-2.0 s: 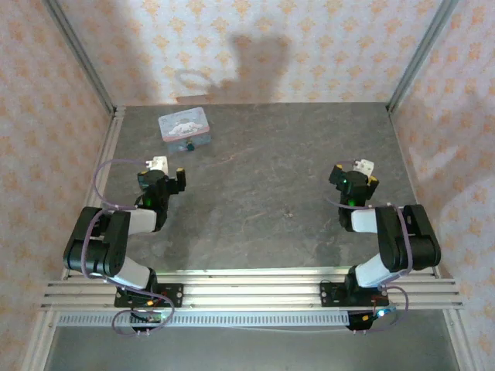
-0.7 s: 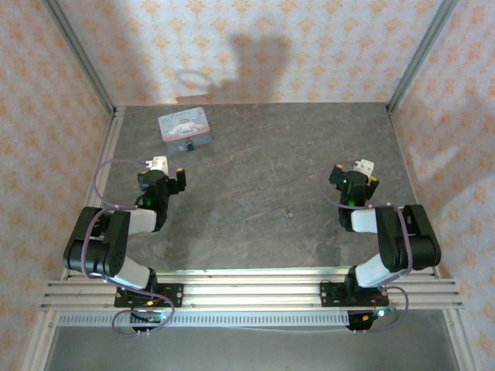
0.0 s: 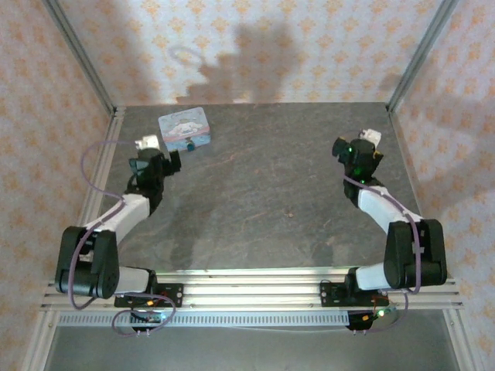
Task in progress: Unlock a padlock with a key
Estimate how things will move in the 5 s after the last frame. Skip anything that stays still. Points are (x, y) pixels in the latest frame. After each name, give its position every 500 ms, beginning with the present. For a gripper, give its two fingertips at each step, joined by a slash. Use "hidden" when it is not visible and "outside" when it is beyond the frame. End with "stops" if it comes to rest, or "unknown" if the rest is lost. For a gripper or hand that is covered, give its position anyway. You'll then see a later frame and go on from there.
light blue tin box: (185, 130) (185, 130) (195, 132) (226, 146) (250, 164) (249, 167) (252, 164) (255, 160) (258, 155) stops
small teal padlock: (190, 146) (190, 146) (200, 148) (229, 163) (252, 182) (253, 186) (255, 183) (257, 178) (259, 173) stops
robot's left gripper: (143, 155)/(171, 151) (145, 110)/(170, 99) (162, 122)/(174, 114) (206, 132)/(214, 129) (214, 157)/(227, 156) (221, 174)/(233, 171) (235, 160)/(246, 157) (222, 156)/(238, 153) (219, 197)/(236, 196) (228, 205)/(245, 206) (228, 207)/(245, 207)
robot's right gripper: (341, 142)/(369, 148) (300, 140)/(326, 145) (294, 141)/(319, 146) (298, 146)/(325, 150) (288, 148)/(312, 153) (273, 165)/(289, 169) (270, 157)/(281, 160) (283, 159)/(300, 162) (286, 206)/(296, 205) (288, 207)/(295, 206) (284, 210)/(291, 209)

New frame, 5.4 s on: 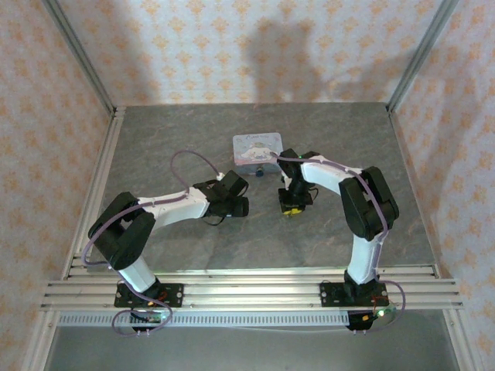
small keys on a ring: (288, 214) hidden hidden hidden (254, 188) (252, 193) stops
robot's left gripper: (227, 207)/(244, 207) (227, 204)/(242, 205) (225, 191)/(239, 192) (237, 179)/(245, 179) (244, 175)/(249, 176) (246, 172)/(250, 175) (250, 176)/(252, 180) (251, 179)/(253, 182) stops
robot's right gripper: (284, 213)/(290, 212) (285, 211)/(285, 211) (268, 184)/(268, 184) (255, 174)/(255, 174) (254, 175)/(254, 174) (253, 189)/(253, 189) (252, 192)/(252, 192) (251, 191)/(251, 191) (251, 191)/(251, 190) (251, 191)/(252, 183) (253, 195)/(253, 187)

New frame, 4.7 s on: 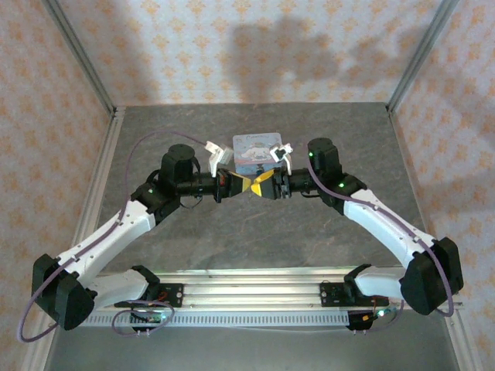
small keys on a ring: (250, 192) (251, 191) (249, 188) (246, 184) (244, 182) (245, 183) (246, 184) (247, 185) (248, 189) (250, 192) (252, 193)
robot's left gripper: (250, 181)/(250, 182) (253, 181)/(253, 181) (252, 181)/(253, 181) (239, 177)/(243, 179) (240, 173)/(243, 175) (243, 174)/(245, 176) (246, 176)/(247, 176) (247, 176)/(247, 176) (248, 181)/(248, 181) (251, 190)/(251, 190) (252, 189)/(253, 189)
robot's right gripper: (253, 190)/(254, 183) (252, 197)/(252, 192) (251, 195)/(251, 195) (248, 185)/(248, 184) (247, 183)/(247, 183) (247, 184)/(247, 183) (247, 184)/(247, 184) (247, 184)/(249, 182) (256, 176)/(258, 173) (250, 183)/(251, 180) (251, 184)/(251, 182)

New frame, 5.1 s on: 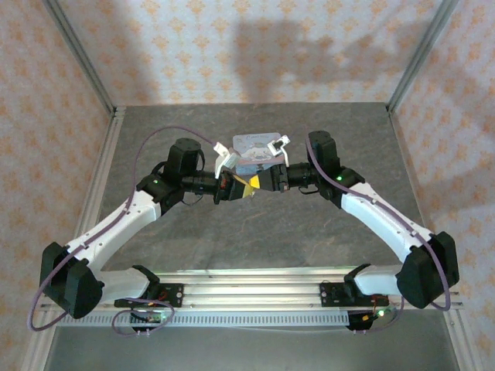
small keys on a ring: (252, 192) (253, 192) (252, 191) (251, 186) (256, 171) (257, 162) (257, 162) (253, 163) (250, 164) (243, 164) (225, 163)
robot's left gripper: (252, 189)/(252, 189) (252, 187)/(252, 187) (252, 188)/(252, 188) (248, 177)/(251, 180) (235, 170)/(243, 170) (248, 163)/(253, 163) (252, 161)/(255, 162) (254, 162)/(256, 163) (255, 162)/(255, 162) (239, 165)/(240, 165) (218, 161)/(218, 161)
robot's right gripper: (251, 184)/(251, 183) (251, 184)/(252, 183) (252, 184)/(252, 184) (252, 177)/(252, 176) (262, 162)/(262, 161) (259, 154)/(260, 154) (259, 155)/(259, 154) (259, 155)/(259, 155) (259, 156)/(259, 155) (263, 154)/(272, 153) (271, 145)/(288, 149)

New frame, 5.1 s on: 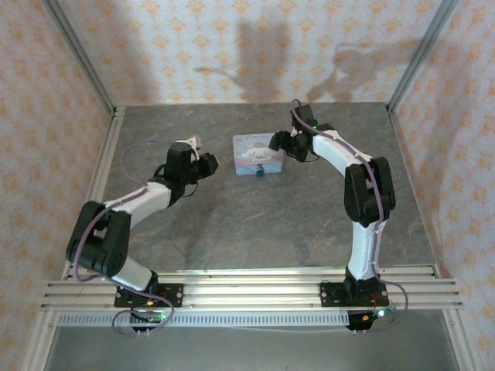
light blue tin box: (258, 155) (259, 155) (265, 164) (267, 168) (267, 168) (267, 168) (266, 168) (265, 168) (264, 169) (262, 168) (260, 167)
small teal padlock: (260, 172) (261, 173) (263, 182) (264, 187) (264, 187) hidden hidden hidden hidden hidden hidden
small keys on a ring: (220, 162) hidden hidden hidden hidden hidden hidden hidden hidden hidden (225, 199)
robot's left gripper: (217, 158)/(217, 158) (229, 153)/(229, 153) (238, 162)/(238, 162) (234, 170)/(234, 170) (225, 175)/(225, 175) (220, 173)/(220, 173) (217, 178)/(217, 178) (215, 187)/(215, 187) (218, 195)/(218, 195) (216, 196)/(216, 196) (224, 201)/(224, 201)
robot's right gripper: (272, 149)/(289, 152) (271, 151)/(284, 153) (277, 166)/(291, 169) (279, 179)/(297, 179) (263, 195)/(277, 194) (258, 191)/(273, 190) (259, 187)/(269, 187) (261, 187)/(265, 186) (256, 190)/(260, 190) (253, 182)/(256, 182) (253, 180)/(256, 180)

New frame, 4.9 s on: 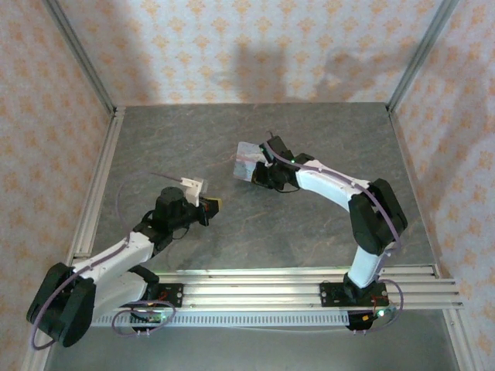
small teal padlock: hidden (256, 181) (257, 180) (256, 180) (255, 178) (254, 176) (253, 174) stops
small keys on a ring: (222, 202) (233, 191) (240, 186) (244, 183) (246, 182) (247, 180) (248, 178) (249, 177) stops
robot's left gripper: (221, 200)/(221, 200) (230, 192)/(230, 192) (238, 187)/(238, 187) (241, 184)/(241, 184) (243, 185)/(243, 185) (244, 182)/(244, 182) (246, 179)/(246, 179) (245, 177)/(245, 177) stops
robot's right gripper: (253, 180)/(256, 180) (254, 179)/(257, 180) (256, 178)/(258, 179) (255, 177)/(258, 179) (254, 177)/(256, 178) (252, 175)/(254, 176) (253, 172)/(254, 173) stops

